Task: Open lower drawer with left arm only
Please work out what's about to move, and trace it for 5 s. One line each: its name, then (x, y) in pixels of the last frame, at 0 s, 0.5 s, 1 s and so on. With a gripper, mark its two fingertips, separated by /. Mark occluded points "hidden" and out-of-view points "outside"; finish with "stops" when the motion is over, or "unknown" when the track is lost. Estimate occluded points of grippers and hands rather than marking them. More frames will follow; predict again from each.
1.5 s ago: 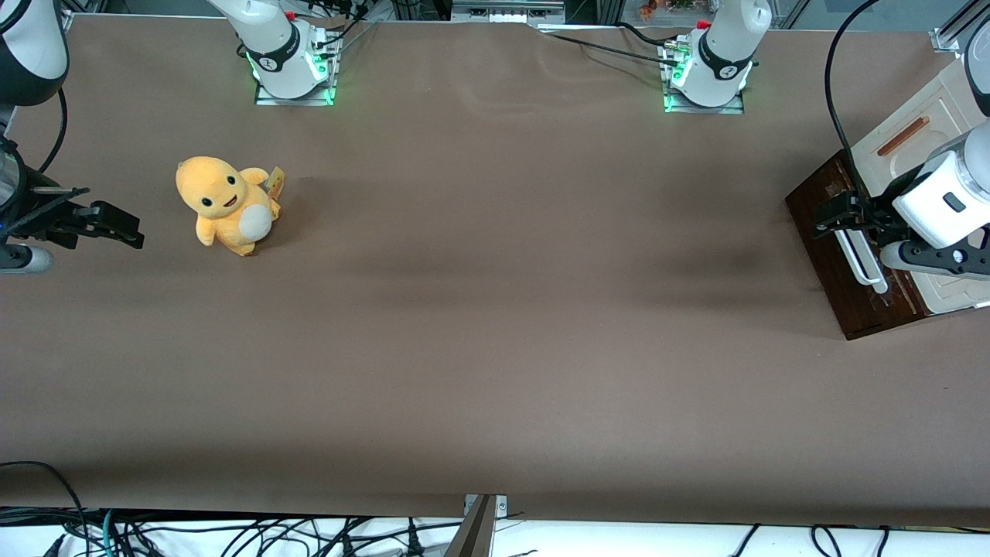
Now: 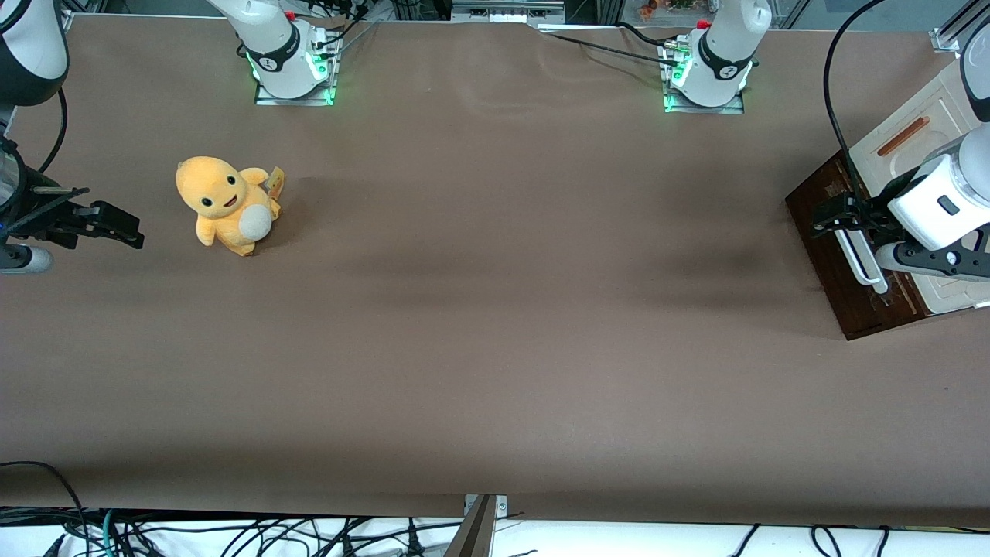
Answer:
dark wooden lower drawer with white handle: (906, 243) (906, 243) (906, 243) (906, 243) (906, 243) (906, 243) (906, 243) (906, 243) (898, 243) (885, 243) (873, 243)
gripper: (813, 231)/(872, 240) (813, 231)/(873, 240) (805, 238)/(863, 236) (755, 269)/(807, 254) (784, 264)/(831, 256) (815, 257)/(861, 252) (832, 255)/(864, 251) (851, 251)/(862, 250) (849, 252)/(860, 251) (831, 256)/(842, 254) (812, 258)/(823, 256)

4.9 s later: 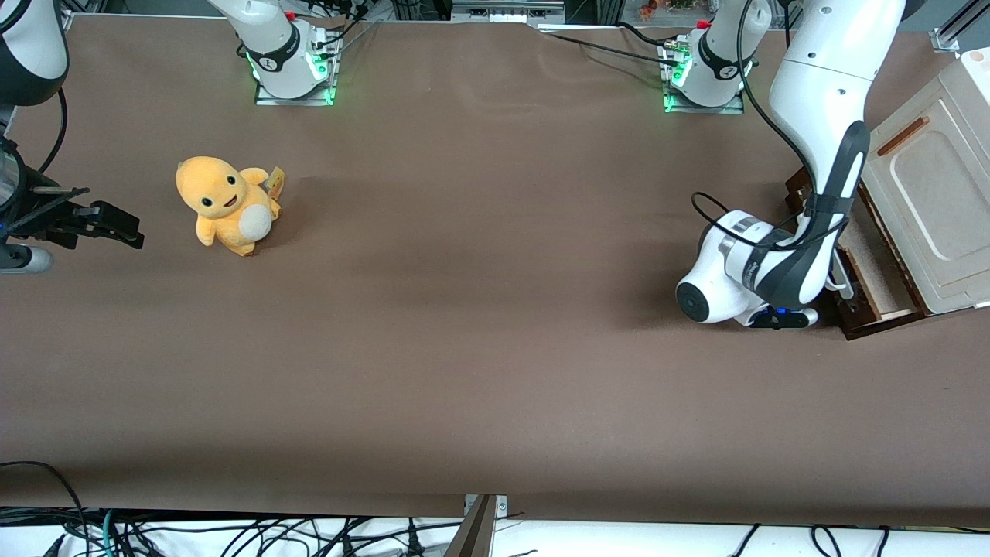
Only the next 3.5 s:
gripper: (817, 257)/(828, 256) (803, 258)/(822, 255) (780, 271)/(828, 265) (742, 300)/(792, 286) (800, 282)/(855, 284) (818, 233)/(877, 240) (815, 221)/(876, 232) (816, 209)/(876, 220)

